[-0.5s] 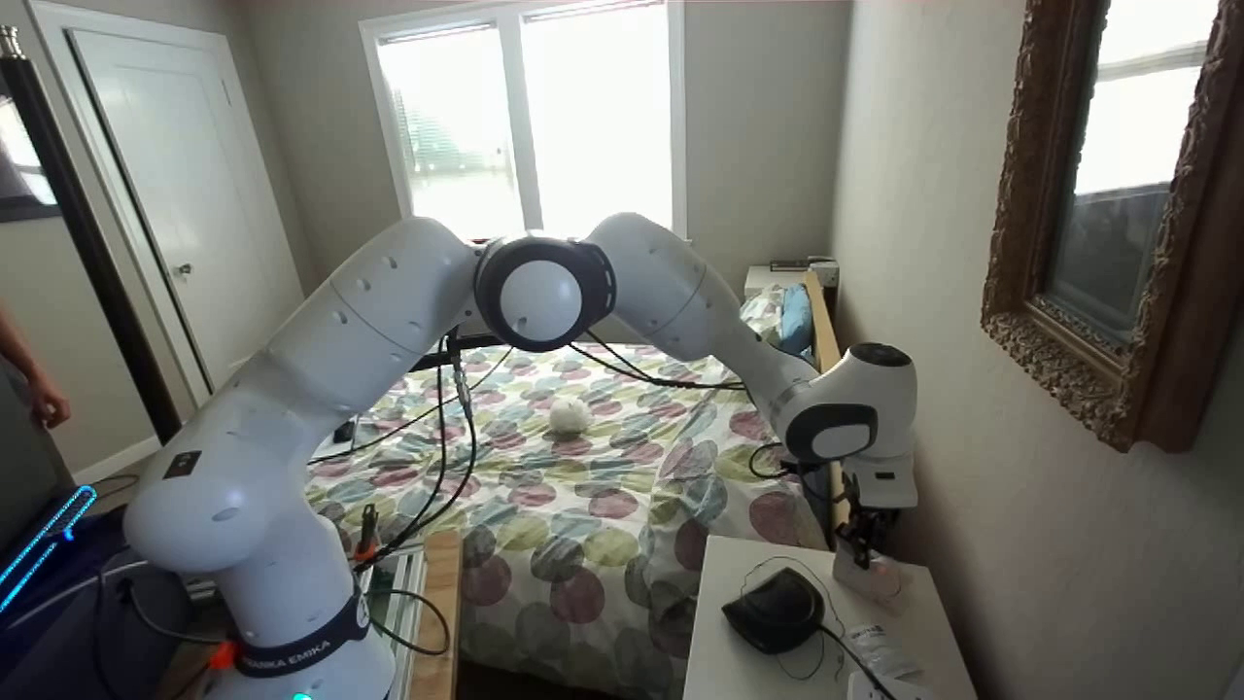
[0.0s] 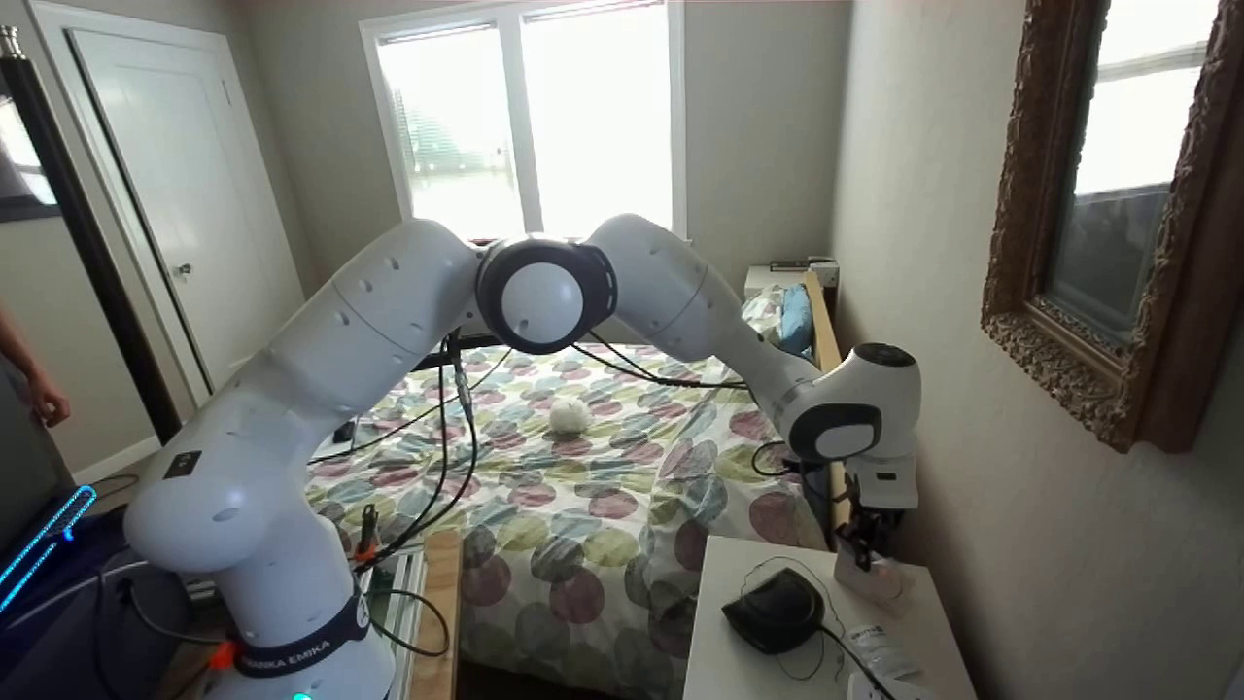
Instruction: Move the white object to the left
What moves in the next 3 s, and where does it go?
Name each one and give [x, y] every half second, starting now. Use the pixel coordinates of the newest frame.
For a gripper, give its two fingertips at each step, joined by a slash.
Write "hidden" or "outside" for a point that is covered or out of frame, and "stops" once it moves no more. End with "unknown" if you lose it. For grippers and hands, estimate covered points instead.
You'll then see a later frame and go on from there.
gripper: [863, 567]/[878, 555] [868, 565]/[884, 554] [876, 563]/[892, 553] [869, 569]/[905, 546] [873, 564]/[911, 538] [875, 568]/[913, 539] [858, 578]/[895, 544]

